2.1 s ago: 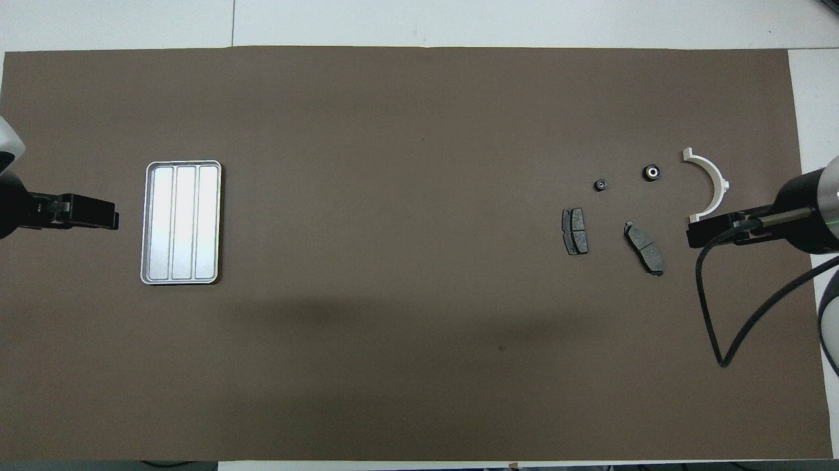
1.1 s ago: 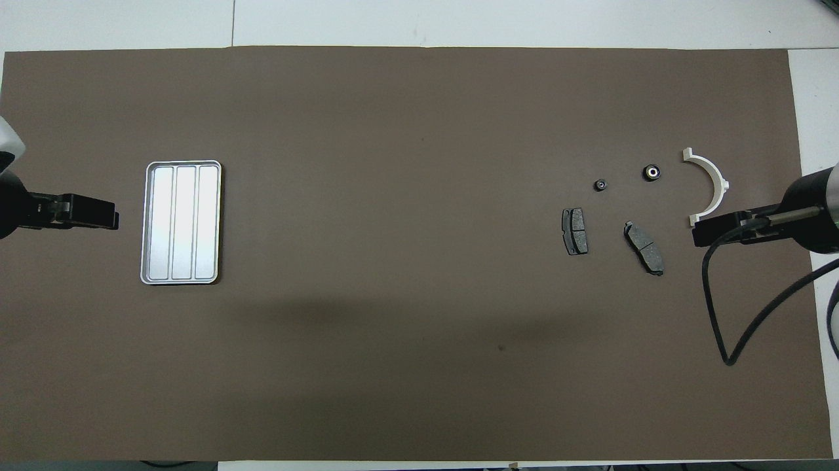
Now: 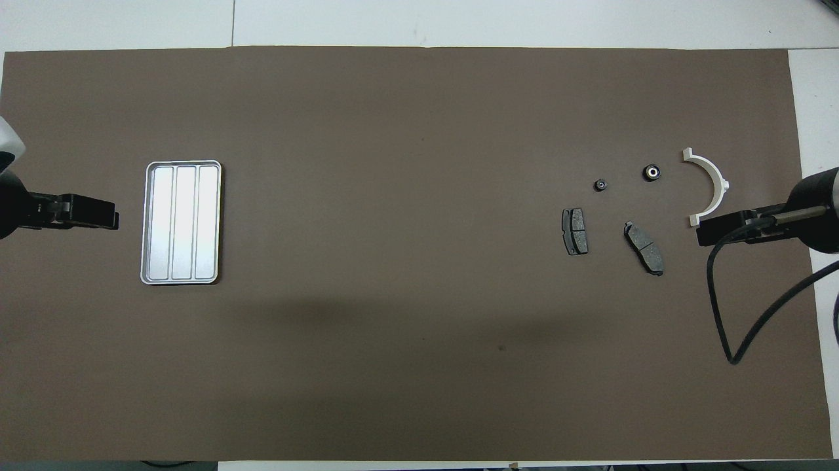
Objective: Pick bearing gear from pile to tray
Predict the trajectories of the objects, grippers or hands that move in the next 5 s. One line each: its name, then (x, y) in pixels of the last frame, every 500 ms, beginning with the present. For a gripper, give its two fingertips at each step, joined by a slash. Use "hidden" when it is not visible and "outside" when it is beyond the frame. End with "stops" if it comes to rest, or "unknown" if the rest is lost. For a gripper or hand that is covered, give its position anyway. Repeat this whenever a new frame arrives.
robot's right gripper: (775, 228)/(703, 236) (760, 218)/(691, 226) (710, 212)/(650, 209) (670, 203)/(619, 194) (639, 201)/(592, 189) (628, 197)/(584, 186) (624, 189)/(582, 176) (618, 191)/(580, 178) (617, 190)/(583, 178) (611, 187)/(588, 179) (604, 184)/(593, 180)

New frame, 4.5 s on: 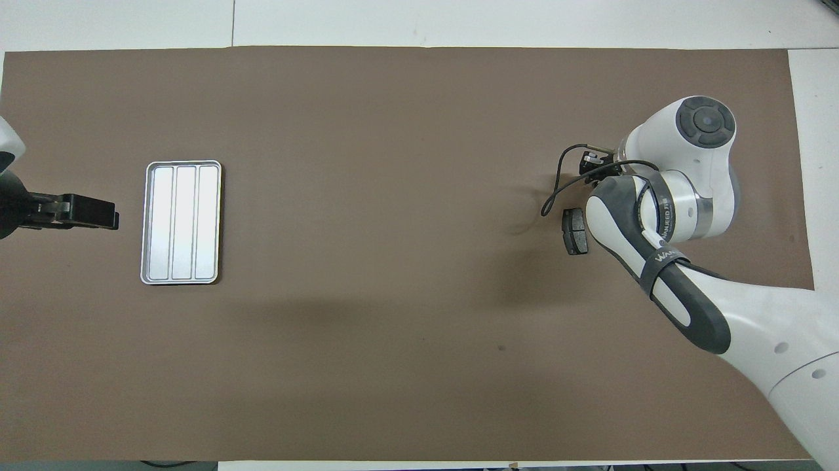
robot's right gripper: (611, 187)/(588, 178) (604, 184)/(593, 180) (605, 186)/(594, 182) (627, 182)/(614, 178) (630, 188)/(615, 185) (547, 219)/(533, 213) (442, 262)/(430, 254) (416, 277)/(405, 269) (415, 277)/(405, 270) (413, 274)/(404, 268) (411, 271)/(402, 264)

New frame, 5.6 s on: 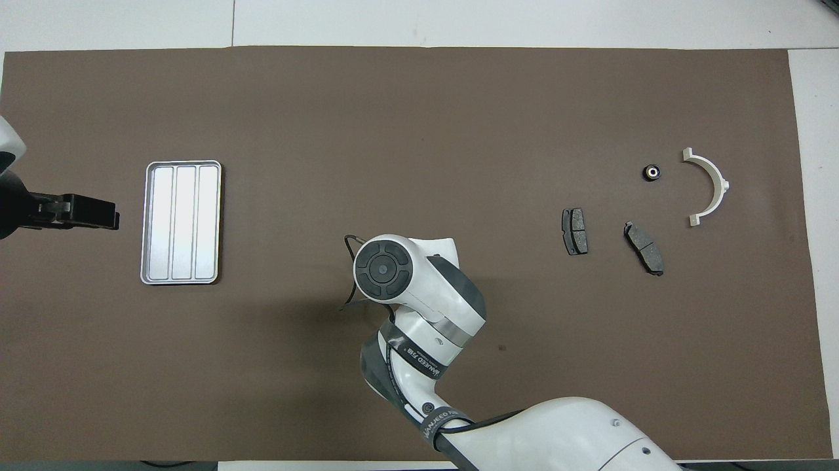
robot's left gripper: (110, 220)/(37, 220) (107, 219)/(35, 220) (108, 221)/(36, 222) (205, 242)/(142, 240) (314, 222)/(262, 225) (396, 219)/(348, 225) (420, 242)/(373, 248) (430, 258)/(383, 265) (425, 263)/(380, 270) (422, 264)/(381, 269) (413, 265)/(390, 268)
robot's right gripper: (423, 275)/(398, 256) (441, 268)/(404, 241) (494, 236)/(448, 212) (577, 200)/(521, 189) (665, 172)/(606, 173) (697, 164)/(641, 163) (688, 173)/(638, 165) (682, 176)/(635, 165) (676, 177)/(632, 164) stops

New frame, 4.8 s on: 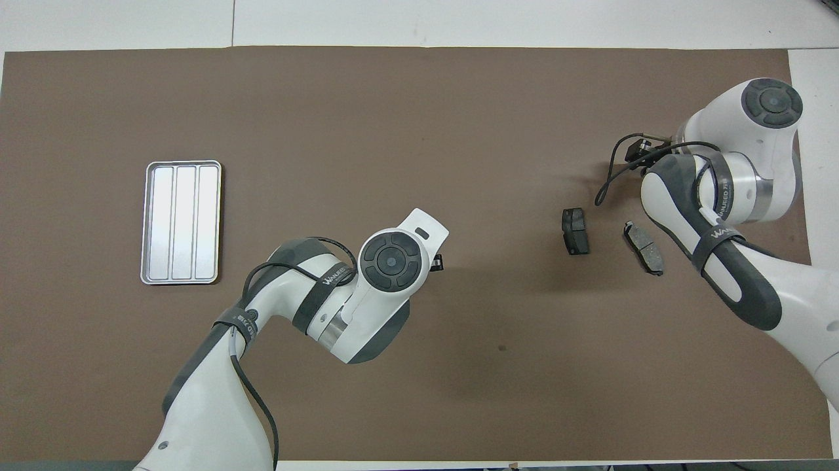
small black bearing gear: hidden hidden hidden hidden (131, 220) (155, 234) (171, 241) (185, 246) stops
robot's left gripper: (418, 264)/(385, 269) (407, 266)/(396, 267) (392, 247)/(380, 248) (264, 191)/(250, 192) (128, 204)/(115, 203) (158, 231)/(146, 230) (174, 238)/(162, 237) (186, 241)/(174, 240) (186, 242)/(174, 241) (193, 241)/(159, 238) (191, 238)/(157, 235)
robot's right gripper: (672, 177)/(632, 165) (664, 175)/(632, 165) (657, 172)/(640, 167) (657, 173)/(640, 168) (651, 176)/(633, 172) (668, 169)/(648, 166) (635, 175)/(613, 174) (549, 200)/(527, 196) (489, 229)/(468, 221) (428, 264)/(409, 255) (425, 265)/(408, 257)

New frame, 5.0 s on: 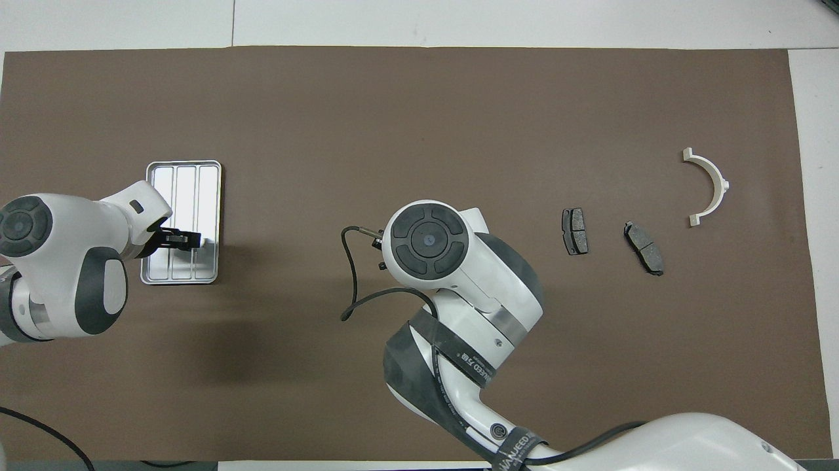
robot's left gripper: (191, 238)/(157, 235) (191, 233)/(157, 231) (191, 232)/(156, 230) (190, 232)/(156, 230) (191, 232)/(157, 230) (191, 231)/(157, 229) (192, 230)/(158, 228) (267, 218)/(226, 221) (362, 221)/(311, 228) (427, 250)/(378, 258) (443, 234)/(396, 241)
robot's right gripper: (425, 266)/(407, 257) (419, 261)/(403, 253) (417, 258)/(402, 250) (420, 257)/(404, 250) (419, 257)/(403, 249) (429, 259)/(395, 242) (455, 230)/(413, 210) (533, 190)/(482, 178) (624, 169)/(567, 166) (676, 161)/(617, 165) (694, 159)/(635, 163)

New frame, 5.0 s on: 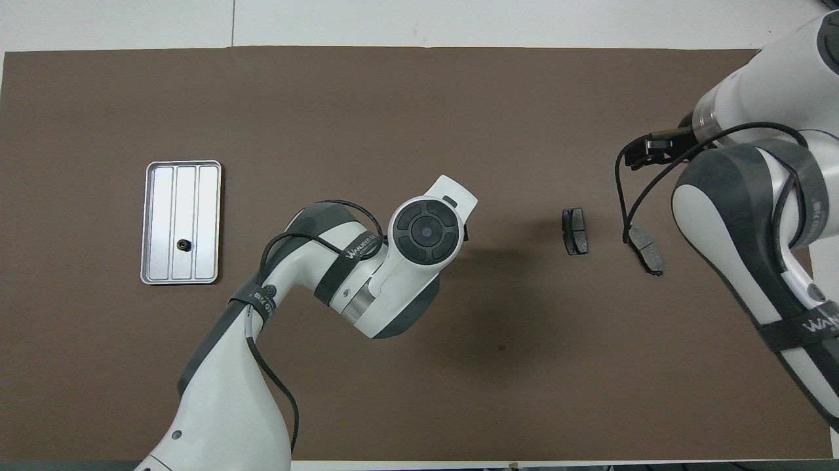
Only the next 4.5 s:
larger black bearing gear: hidden hidden hidden hidden hidden hidden hidden (170, 165) (141, 178) (150, 194)
robot's left gripper: (444, 234)/(397, 242) (424, 225)/(377, 234) (422, 234)/(377, 242) (426, 242)/(382, 249) (426, 245)/(382, 251) (419, 249)/(399, 252) (404, 222)/(386, 225) (212, 159)/(191, 160) (132, 174)/(112, 173) (164, 192)/(146, 191)
robot's right gripper: (694, 159)/(635, 163) (695, 159)/(635, 163) (695, 159)/(635, 163) (698, 157)/(637, 162) (699, 161)/(637, 164) (708, 168)/(646, 172) (714, 171)/(651, 177) (757, 184)/(686, 191) (767, 195)/(694, 202) (751, 197)/(680, 203)

